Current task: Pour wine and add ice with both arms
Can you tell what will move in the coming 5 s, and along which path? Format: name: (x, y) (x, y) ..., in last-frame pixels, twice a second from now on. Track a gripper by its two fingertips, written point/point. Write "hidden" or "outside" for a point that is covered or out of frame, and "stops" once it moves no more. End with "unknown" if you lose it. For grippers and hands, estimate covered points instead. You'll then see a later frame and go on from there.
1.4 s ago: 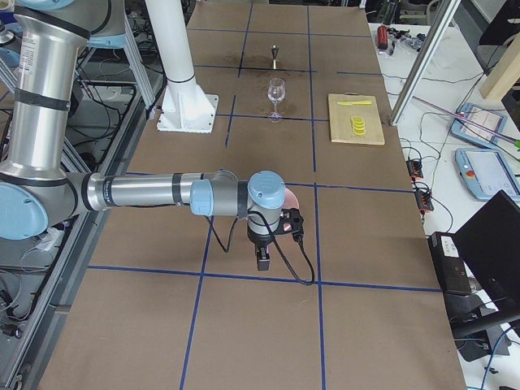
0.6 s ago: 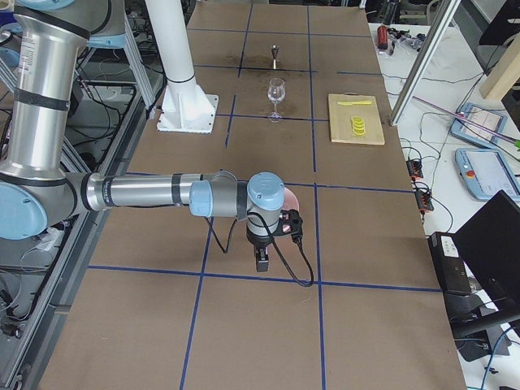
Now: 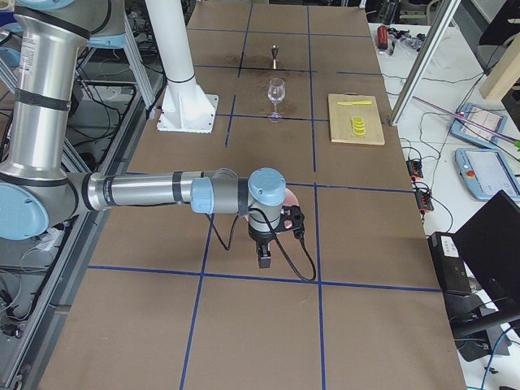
robot's left gripper: outside outside outside outside outside (303, 6)/(294, 12) (298, 23)/(291, 30) (291, 32)/(285, 40) (283, 40)/(278, 48) (279, 44)/(275, 52) (278, 51)/(274, 59)
robot's right gripper: (259, 236)/(263, 263) (275, 223)/(282, 248) (282, 214)/(289, 239) (287, 207)/(297, 232) (288, 206)/(299, 230) (285, 208)/(296, 232) (283, 209)/(293, 234) stops

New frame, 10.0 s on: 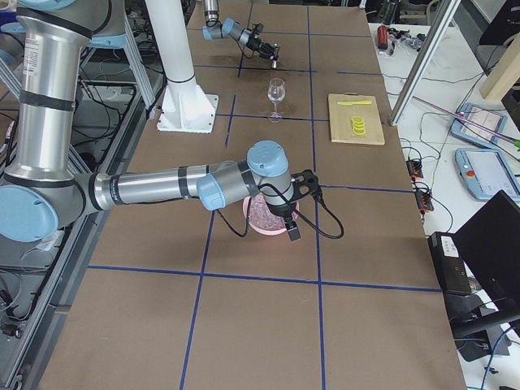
steel jigger: (275, 56) (272, 53) (270, 50) (269, 48) (277, 52) (280, 56) (277, 61) (274, 65) (273, 66) stops
robot's left gripper: (277, 59)/(276, 61) (278, 54)/(276, 56) (275, 49)/(273, 51) (271, 53)/(267, 55) (280, 57)/(276, 58) (285, 64)/(281, 65) (281, 69)/(277, 70) (274, 74)/(270, 75) (270, 77)/(266, 78) stops

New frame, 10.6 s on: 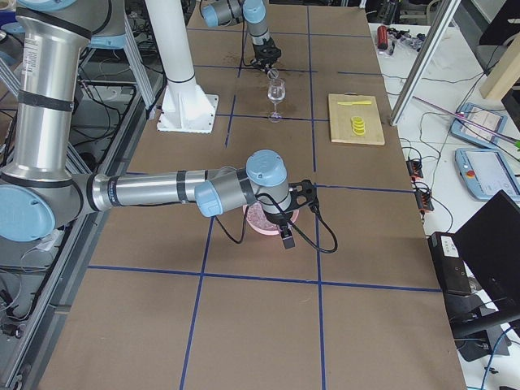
steel jigger: (271, 71) (271, 71) (272, 72) (273, 73) (273, 72) (274, 63) (273, 42) (275, 32) (277, 26) (279, 26) (283, 33)
robot's left gripper: (269, 73)/(265, 75) (269, 72)/(265, 74) (272, 73)/(268, 75) (272, 73)/(268, 75) (272, 73)/(268, 75) (271, 66)/(267, 68) (272, 48)/(268, 50) (276, 34)/(272, 37) (278, 30)/(275, 32) (285, 31)/(282, 33) (290, 35)/(288, 37)

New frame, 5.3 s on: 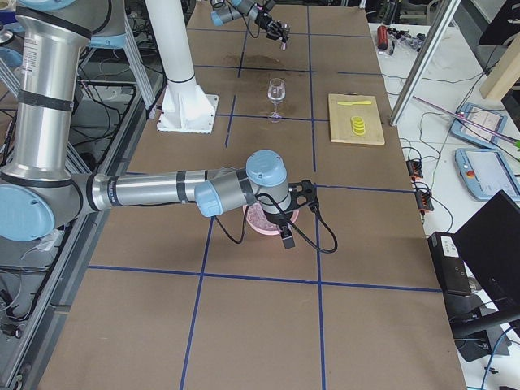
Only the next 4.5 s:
steel jigger: (284, 37) (280, 43) (275, 50) (274, 53) stops
robot's left gripper: (287, 41)/(285, 44) (279, 51)/(278, 53) (277, 53)/(276, 55) (275, 58)/(274, 61) (274, 60)/(273, 62) (274, 61)/(272, 63) (273, 57)/(270, 65) (275, 51)/(271, 59) (276, 47)/(272, 55) (277, 42)/(272, 49)

